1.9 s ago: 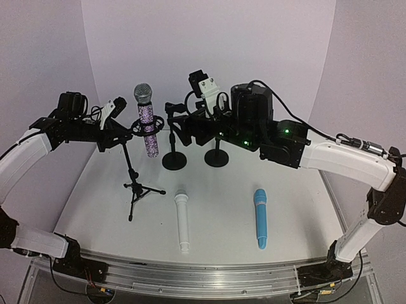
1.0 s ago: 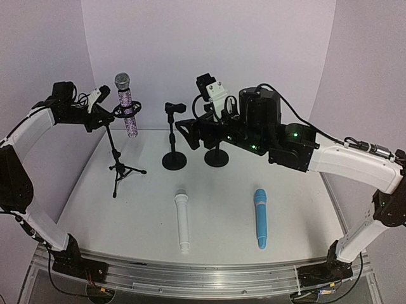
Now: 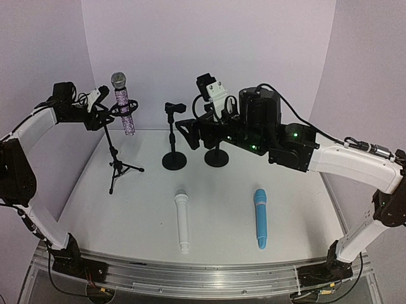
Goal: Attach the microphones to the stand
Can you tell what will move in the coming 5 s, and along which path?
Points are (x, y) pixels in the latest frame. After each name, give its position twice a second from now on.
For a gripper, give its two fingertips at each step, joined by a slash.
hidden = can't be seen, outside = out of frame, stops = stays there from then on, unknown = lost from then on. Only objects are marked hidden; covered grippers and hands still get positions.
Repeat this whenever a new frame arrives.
black round-base microphone stand: (174, 139) (174, 139) (174, 139) (174, 139) (174, 139) (174, 139) (174, 139) (173, 140) (177, 142) (169, 153) (154, 166)
robot's left gripper: (107, 110)/(113, 120) (104, 107)/(113, 124) (97, 94)/(107, 113) (109, 96)/(115, 117) (169, 146)/(182, 168) (165, 140)/(184, 150) (167, 122)/(184, 127) (168, 122)/(179, 125) (173, 124)/(177, 126) (167, 127)/(171, 130) (146, 155)/(150, 157)
robot's right gripper: (177, 124)/(204, 109) (177, 125)/(204, 109) (177, 129)/(205, 113) (208, 128)/(236, 123) (223, 146)/(249, 143) (229, 143)/(256, 135) (224, 138)/(250, 127) (217, 133)/(241, 120) (217, 133)/(241, 120) (212, 134)/(235, 123) (204, 143)/(226, 139)

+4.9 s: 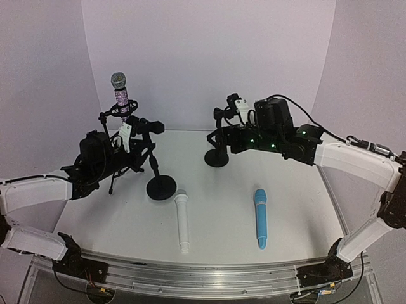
black round-base microphone stand: (155, 163) (146, 189) (146, 192) stops
white microphone: (183, 220) (183, 220) (183, 220) (185, 219) (191, 215) (201, 157) (207, 159) (220, 162) stops
robot's left gripper: (148, 143)/(153, 146) (140, 169)/(144, 172) (141, 172)/(144, 175) (139, 172)/(145, 177) (131, 172)/(143, 183) (123, 159)/(133, 189) (136, 142)/(135, 174) (126, 124)/(122, 148) (138, 143)/(128, 167) (142, 152)/(132, 173) (141, 156)/(134, 169)
robot's right gripper: (208, 138)/(230, 133) (188, 177)/(209, 175) (180, 198)/(199, 197) (178, 211)/(192, 210) (184, 209)/(192, 208) (187, 151)/(195, 149) (193, 152)/(201, 148) (207, 154)/(214, 150) stops

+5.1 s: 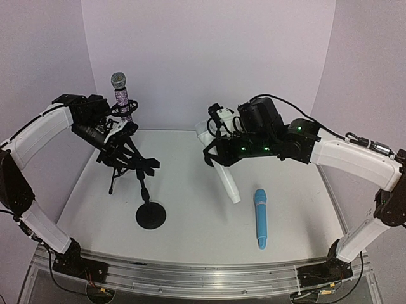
white microphone: (218, 161) (193, 151) (165, 154) (156, 152) (154, 151) (157, 158) (167, 183) (174, 175) (169, 151) (159, 154) (155, 155)
robot's right gripper: (205, 152)/(212, 149) (181, 141)/(188, 138) (152, 148)/(158, 143) (147, 147)/(153, 142) (146, 146)/(151, 140) (148, 152)/(155, 143) (149, 163)/(156, 154) (158, 151)/(166, 141) (148, 133)/(156, 123) (138, 129)/(146, 121) (136, 128)/(144, 120)

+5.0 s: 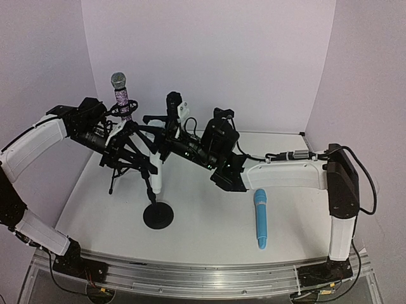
black round-base microphone stand: (152, 193) (150, 194) (150, 194) (150, 194) (150, 194) (150, 194) (155, 185) (167, 162) (176, 149) stops
white microphone: (155, 155) (155, 156) (157, 156) (158, 157) (158, 157) (158, 157) (165, 146) (179, 123) (187, 112) stops
robot's left gripper: (143, 156)/(140, 166) (145, 150)/(137, 176) (141, 147)/(134, 175) (137, 155)/(133, 180) (141, 165)/(142, 182) (149, 173)/(149, 182) (152, 170)/(152, 175) (166, 137)/(169, 140) (174, 132)/(177, 134) (173, 130)/(180, 136) (165, 133)/(176, 142)
robot's right gripper: (136, 128)/(144, 120) (137, 130)/(145, 122) (138, 131)/(147, 122) (137, 141)/(155, 125) (160, 143)/(181, 124) (181, 144)/(204, 124) (193, 141)/(218, 121) (210, 146)/(237, 127) (220, 142)/(249, 123) (234, 132)/(260, 123) (220, 145)/(238, 139)

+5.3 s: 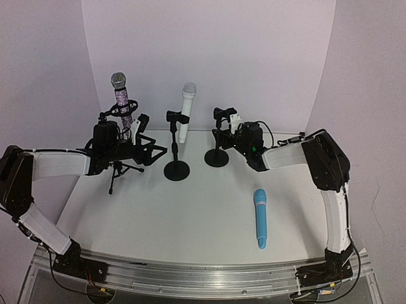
black round-base microphone stand: (218, 140) (220, 141) (212, 158) (198, 182) (192, 191) (186, 201) stops
blue microphone: (261, 218) (261, 218) (261, 218) (261, 218) (261, 218) (261, 218) (261, 218) (261, 218) (261, 216) (259, 186) (254, 153)
robot's left gripper: (154, 142)/(166, 150) (149, 148)/(160, 157) (142, 142)/(154, 152) (139, 151)/(149, 164) (140, 152)/(149, 165) (144, 154)/(152, 170) (153, 158)/(160, 178) (153, 158)/(160, 179) (154, 157)/(161, 179) (170, 157)/(171, 183) (180, 158)/(178, 183)
robot's right gripper: (214, 131)/(229, 127) (216, 127)/(220, 126) (221, 139)/(224, 137) (178, 183)/(182, 181) (176, 193)/(190, 185) (187, 200)/(209, 186) (256, 198)/(281, 197) (256, 207)/(276, 207) (257, 211)/(264, 210) (250, 177)/(258, 177) (248, 143)/(255, 144)

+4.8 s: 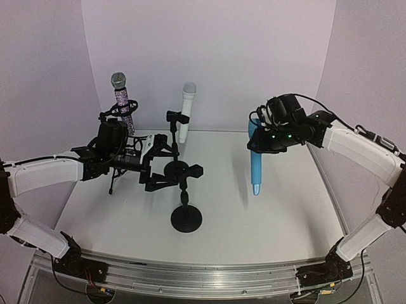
black round-base microphone stand: (186, 201) (187, 201) (188, 200) (191, 201) stops
blue microphone: (256, 156) (250, 150) (235, 147) (211, 149) (209, 155) (215, 167) (212, 189) (212, 193) (221, 186) (233, 181) (236, 179)
robot's left gripper: (178, 154)/(178, 182) (181, 163)/(179, 181) (180, 170)/(179, 177) (180, 170)/(179, 177) (180, 173)/(180, 174) (180, 160)/(179, 181) (180, 160)/(181, 181) (181, 160)/(182, 183) (185, 169)/(192, 198) (180, 164)/(199, 187) (184, 166)/(198, 180)
robot's right gripper: (249, 147)/(257, 147) (244, 139)/(252, 139) (234, 137)/(241, 137) (204, 148)/(209, 143) (196, 154)/(201, 148) (205, 157)/(210, 151) (204, 188)/(209, 183) (195, 194)/(200, 189) (215, 176)/(221, 171) (224, 174)/(230, 170) (226, 173)/(233, 169)

